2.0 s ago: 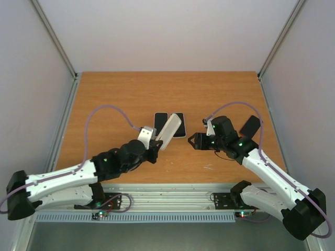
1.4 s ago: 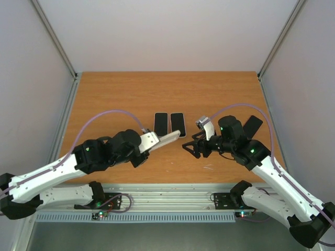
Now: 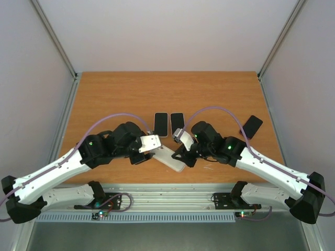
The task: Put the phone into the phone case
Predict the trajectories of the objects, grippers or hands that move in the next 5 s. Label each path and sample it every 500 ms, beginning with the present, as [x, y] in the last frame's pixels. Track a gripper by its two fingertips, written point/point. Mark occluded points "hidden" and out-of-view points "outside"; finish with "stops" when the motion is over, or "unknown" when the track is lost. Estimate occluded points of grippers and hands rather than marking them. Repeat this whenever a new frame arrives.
robot's left gripper: [149, 139]/[154, 154] [121, 108]/[141, 122] [100, 104]/[124, 108] [94, 104]/[118, 107] [90, 104]/[115, 106] stops
robot's right gripper: [173, 156]/[173, 155] [172, 153]/[173, 152] [169, 155]/[170, 155] [170, 158]/[173, 158] [176, 154]/[189, 155] [207, 131]/[226, 135] [230, 122]/[247, 131] [244, 119]/[258, 131] [244, 118]/[258, 129] [245, 122]/[255, 129] [238, 122]/[245, 128]

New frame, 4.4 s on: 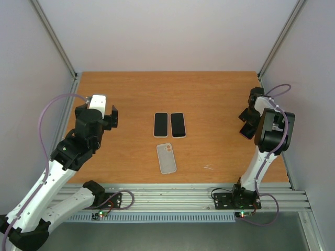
black phone with magenta edge: [251, 127] [251, 127] [251, 127] [250, 126] [245, 125] [224, 128] [211, 130] [209, 128] [207, 127] [207, 129] [197, 132]
robot's left gripper: [87, 105]/[112, 107] [88, 104]/[113, 107] [89, 104]/[114, 107] [90, 104]/[115, 107] [94, 105]/[119, 108] [115, 108]/[136, 112] [145, 126]/[162, 131] [172, 133]/[189, 141] [189, 137]/[202, 145] [199, 137]/[204, 140] [196, 141]/[197, 141]
robot's right gripper: [244, 122]/[255, 129] [240, 122]/[248, 128] [238, 124]/[253, 134] [242, 123]/[255, 133] [238, 123]/[249, 131] [218, 125]/[226, 135] [205, 126]/[212, 136] [201, 125]/[206, 134] [203, 126]/[208, 135] [203, 128]/[207, 137] [201, 129]/[207, 139]

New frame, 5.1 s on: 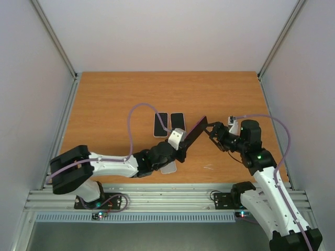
black phone with magenta edge: [194, 133] [174, 136] [170, 144] [172, 155] [171, 158] [172, 163] [173, 166] [173, 163] [164, 155] [166, 155] [168, 155]
robot's left gripper: [190, 140]/[191, 141] [168, 142]/[169, 143] [157, 148]/[157, 149] [160, 156]/[160, 157] [161, 158]/[161, 160] [161, 162]/[161, 164] [161, 165]/[161, 166] [155, 146]/[159, 162] [134, 127]/[152, 138] [132, 141]/[150, 143] [139, 151]/[155, 150]
robot's right gripper: [202, 126]/[210, 136] [197, 129]/[209, 128] [183, 141]/[191, 132] [176, 161]/[180, 143] [172, 171]/[172, 156] [174, 172]/[173, 161] [174, 167]/[174, 166] [174, 163]/[174, 162] [164, 154]/[165, 153] [166, 154]/[167, 153] [168, 153]/[169, 153]

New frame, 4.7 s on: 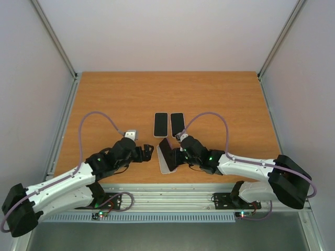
black phone with magenta edge: [168, 155] [167, 156] [165, 156] [165, 156] [166, 158] [168, 159] stops
robot's left gripper: [136, 147]/[153, 148] [142, 153]/[158, 151] [147, 154]/[161, 151] [154, 154]/[166, 150] [159, 155]/[169, 150] [156, 159]/[168, 155] [156, 162]/[168, 158] [159, 165]/[172, 162] [156, 166]/[169, 162] [157, 167]/[170, 164] [161, 166]/[173, 163]
robot's right gripper: [168, 153]/[169, 153] [167, 154]/[168, 154] [165, 155]/[166, 155] [163, 156]/[163, 156] [162, 158]/[166, 159] [166, 159]/[172, 160] [168, 161]/[174, 161] [167, 161]/[174, 161] [174, 162]/[182, 161] [175, 169]/[178, 168] [173, 170]/[175, 170]

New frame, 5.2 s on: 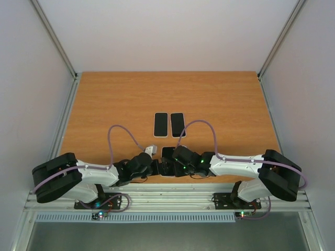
robot's left gripper: [161, 166]/[174, 164] [158, 169]/[171, 167] [155, 169]/[167, 168] [156, 168]/[168, 167] [148, 162]/[160, 159] [152, 153]/[164, 150] [157, 152]/[167, 151] [159, 152]/[169, 152] [156, 154]/[167, 154] [157, 160]/[167, 161] [158, 163]/[167, 164]
robot's right gripper: [173, 170]/[175, 169] [175, 167]/[178, 167] [177, 171]/[177, 171] [177, 171]/[178, 171] [177, 164]/[181, 162] [173, 150]/[177, 150] [173, 150]/[175, 150] [173, 151]/[175, 151] [173, 151]/[175, 150] [173, 159]/[177, 157] [173, 169]/[177, 167]

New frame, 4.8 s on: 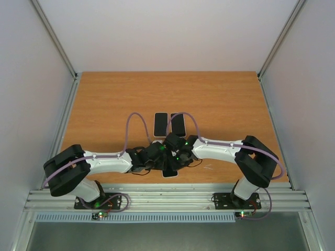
translucent white phone case: [169, 162] [169, 162] [169, 162] [169, 162] [168, 162] [166, 161] [155, 158] [148, 147] [147, 136] [146, 126] [147, 125]
black phone with magenta edge: [169, 162] [169, 162] [169, 162] [169, 162] [168, 162] [166, 161] [155, 158] [148, 147] [147, 136] [146, 126] [147, 125]
robot's left gripper: [158, 162]/[168, 163] [155, 164]/[165, 165] [150, 163]/[168, 165] [158, 157]/[177, 161] [159, 157]/[178, 163] [156, 160]/[174, 165] [149, 160]/[165, 163] [131, 141]/[147, 141] [135, 127]/[150, 127] [140, 127]/[154, 127] [140, 128]/[156, 127]
robot's right gripper: [173, 167]/[177, 165] [174, 170]/[178, 168] [178, 163]/[192, 156] [197, 155]/[216, 150] [202, 154]/[222, 152] [201, 154]/[220, 151] [200, 154]/[219, 152] stops

